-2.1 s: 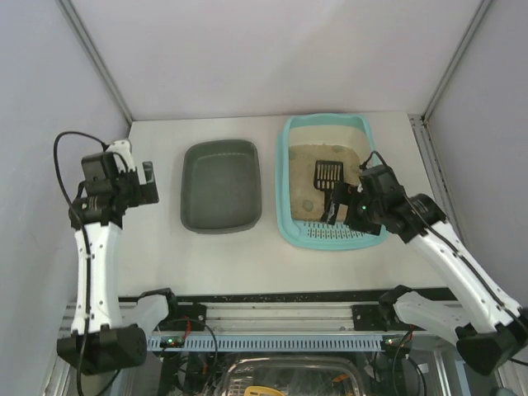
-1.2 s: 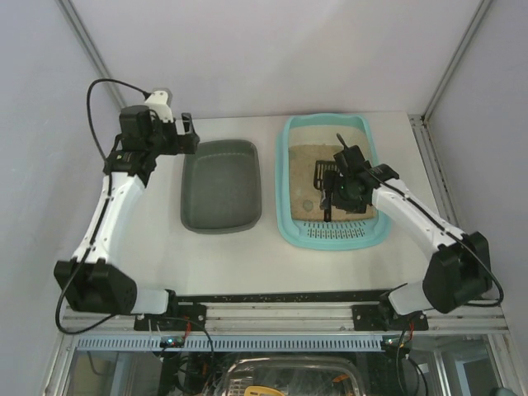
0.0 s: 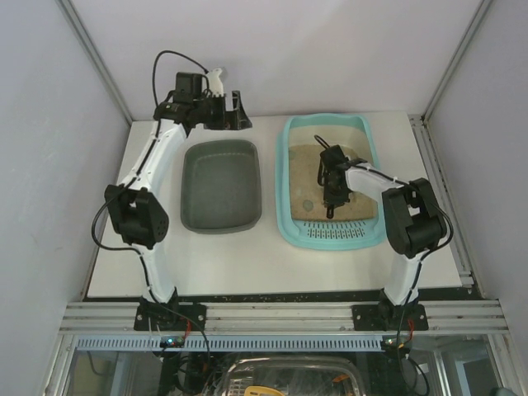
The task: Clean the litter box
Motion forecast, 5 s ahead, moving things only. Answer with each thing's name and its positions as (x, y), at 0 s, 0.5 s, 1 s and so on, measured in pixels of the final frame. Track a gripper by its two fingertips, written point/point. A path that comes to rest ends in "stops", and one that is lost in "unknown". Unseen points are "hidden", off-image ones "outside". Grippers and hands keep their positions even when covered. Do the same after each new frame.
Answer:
black slotted litter scoop: (331, 181) (327, 162) (314, 160) (308, 159) (305, 155) (308, 153) (309, 154) (322, 151) (345, 158) (348, 165) (337, 166)
robot's left gripper: (229, 125)/(251, 125) (274, 135)/(292, 139) (286, 127)/(301, 129) (288, 133)/(303, 136) (301, 141)/(302, 141) (299, 141)/(300, 141) (299, 144)/(300, 144) (284, 140)/(299, 132) (251, 121)/(270, 106) (240, 125)/(262, 112) (230, 129)/(252, 118)
robot's right gripper: (332, 205)/(334, 205) (329, 190)/(333, 190) (318, 190)/(322, 190) (312, 189)/(316, 189) (308, 187)/(312, 187) (301, 192)/(314, 196) (298, 185)/(300, 186) (311, 183)/(313, 184) (338, 185)/(341, 186) (346, 188)/(349, 189) (331, 192)/(333, 192)

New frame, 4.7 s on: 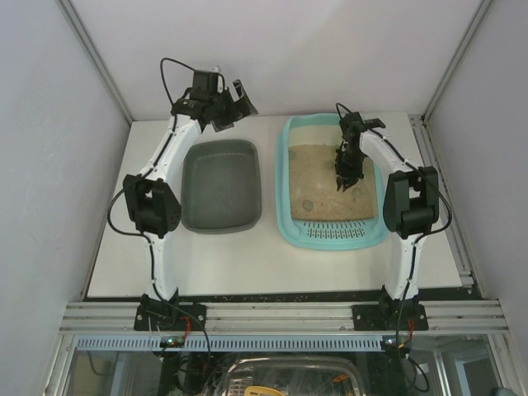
black slotted litter scoop: (346, 165) (330, 167) (314, 170) (305, 174) (303, 177) (308, 176) (318, 169) (328, 165) (333, 163) (334, 163) (327, 160)
tan litter clump: (328, 165) (314, 167) (300, 168) (293, 172) (292, 176) (295, 175) (304, 164) (315, 154) (321, 152) (323, 157) (319, 154)
robot's left gripper: (234, 124)/(256, 113) (225, 135)/(248, 125) (221, 141)/(244, 133) (219, 142)/(242, 134) (216, 142)/(240, 136) (214, 143)/(239, 138) (209, 143)/(235, 143) (201, 140)/(228, 143) (201, 141)/(228, 144) (202, 143)/(228, 147) (203, 147)/(229, 151)
robot's right gripper: (340, 190)/(343, 190) (318, 199)/(321, 199) (302, 202)/(304, 203) (297, 201)/(299, 202) (302, 209)/(304, 209) (300, 209)/(302, 211) (309, 196)/(311, 197) (314, 204)/(314, 205) (319, 190)/(319, 192) (313, 193)/(312, 195) (317, 189)/(317, 191)

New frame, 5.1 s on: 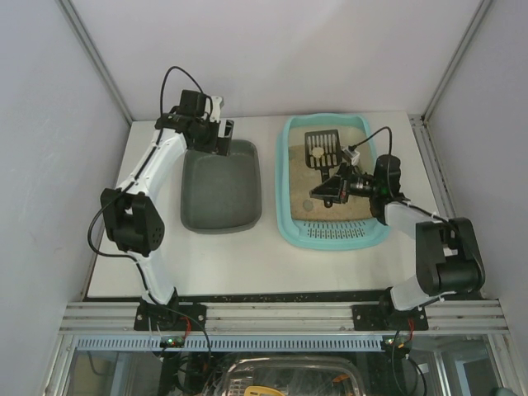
black slotted litter scoop: (324, 159) (323, 167) (287, 151) (247, 177) (237, 183) (242, 178) (291, 175) (316, 164) (310, 156) (301, 156) (307, 165)
tan litter clump: (318, 152) (312, 164) (290, 146) hidden hidden (248, 217) stops
grey litter clump: (292, 154) (292, 154) (292, 154) (292, 154) (292, 154) (292, 154) (292, 154) (292, 154) (292, 154) (291, 155) (296, 167)
robot's left gripper: (203, 149)/(229, 153) (199, 145)/(225, 152) (163, 129)/(189, 131) (149, 131)/(175, 126) (155, 130)/(179, 124) (177, 130)/(200, 125) (222, 120)/(245, 120) (252, 124)/(274, 124) (248, 122)/(270, 122) (235, 121)/(256, 119) (230, 124)/(251, 122)
robot's right gripper: (312, 191)/(312, 192) (310, 199)/(310, 200) (267, 171)/(269, 172) (259, 207)/(262, 205) (264, 201)/(266, 199) (265, 200)/(266, 198) (319, 190)/(322, 191) (315, 197)/(317, 198) (305, 186)/(307, 186) (291, 189)/(293, 189) (298, 195)/(300, 196)

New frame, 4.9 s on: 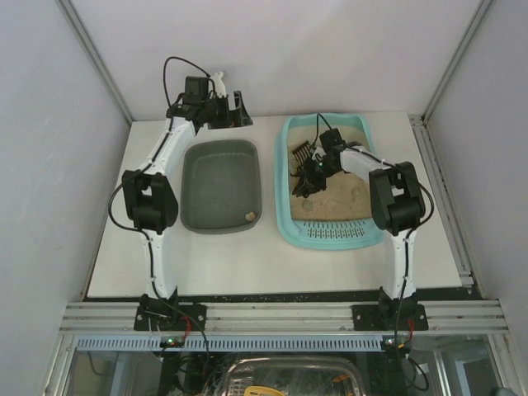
black slotted litter scoop: (304, 164) (325, 167) (337, 166) (334, 160) (322, 150) (288, 152) (247, 175) (234, 179) (322, 159) (350, 170) (347, 195)
grey litter clump: (294, 167) (315, 166) (331, 163) (340, 157) (331, 146) (286, 155) hidden hidden (253, 192) stops
robot's left gripper: (230, 125)/(252, 123) (216, 115)/(240, 116) (202, 136)/(227, 138) (193, 135)/(219, 138) (190, 135)/(216, 137) (160, 135)/(185, 130) (149, 138)/(170, 127) (153, 140)/(172, 129) (167, 149)/(187, 140) (203, 160)/(226, 156) (203, 163)/(225, 159)
robot's right gripper: (295, 194)/(297, 195) (309, 191)/(311, 192) (322, 177)/(322, 179) (315, 185)/(315, 186) (308, 193)/(308, 194) (280, 187)/(281, 188) (255, 206)/(257, 205) (259, 201)/(260, 199) (327, 179)/(330, 178) (329, 225)/(331, 226) (325, 227)/(328, 229)

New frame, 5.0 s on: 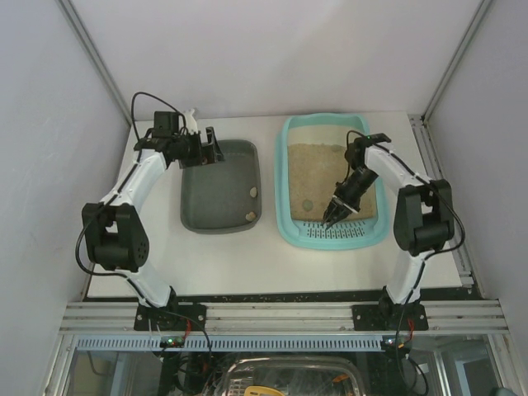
black slotted litter scoop: (346, 196) (331, 193) (312, 191) (306, 191) (309, 189) (334, 178) (333, 168) (334, 154) (330, 150) (312, 152) (284, 150)
grey litter clump: (308, 205) (304, 201) (295, 195) (292, 193) (297, 189) (324, 170) (324, 160) (322, 152) (319, 150) (303, 154) (277, 154)
robot's left gripper: (203, 164)/(225, 160) (201, 167)/(223, 163) (200, 171)/(223, 167) (198, 173)/(221, 170) (199, 170)/(222, 168) (198, 167)/(221, 165) (196, 166)/(220, 167) (188, 160)/(214, 163) (186, 161)/(212, 164) (187, 163)/(212, 166) (180, 154)/(200, 150)
robot's right gripper: (324, 227)/(326, 229) (312, 217)/(314, 219) (302, 210)/(305, 212) (298, 212)/(300, 214) (301, 217)/(303, 218) (319, 206)/(320, 208) (316, 194)/(317, 195) (315, 183)/(315, 184) (313, 183)/(313, 183) (300, 184)/(300, 186) (276, 185)/(277, 186)

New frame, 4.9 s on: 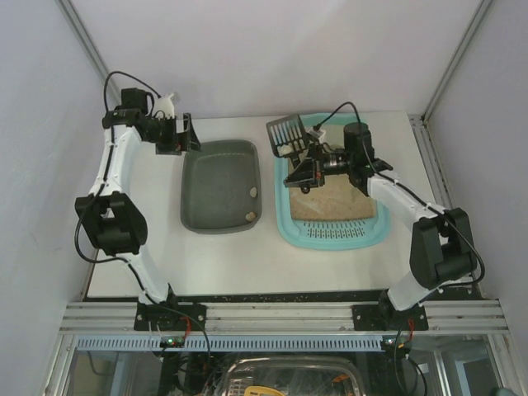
black slotted litter scoop: (292, 146) (227, 180) (235, 187) (285, 156) (325, 162) (338, 163) (336, 158) (330, 153) (320, 152) (316, 150) (316, 149)
grey litter clump: (285, 149) (222, 187) (234, 209) (245, 209) (250, 207) stops
robot's left gripper: (183, 153)/(203, 151) (139, 150)/(165, 142) (131, 132)/(157, 121) (154, 131)/(178, 120) (189, 128)/(211, 118) (192, 145)/(214, 137) (185, 148)/(206, 138) (180, 149)/(202, 139) (181, 152)/(202, 143) (181, 157)/(201, 147) (180, 145)/(202, 141)
robot's right gripper: (283, 183)/(283, 184) (240, 215)/(242, 215) (258, 215)/(260, 213) (283, 183)/(286, 182) (345, 198)/(348, 197) (351, 193)/(354, 193) (353, 181)/(355, 180) (347, 183)/(349, 182) (316, 183)/(318, 183) (309, 187)/(311, 187) (298, 182)/(300, 183)

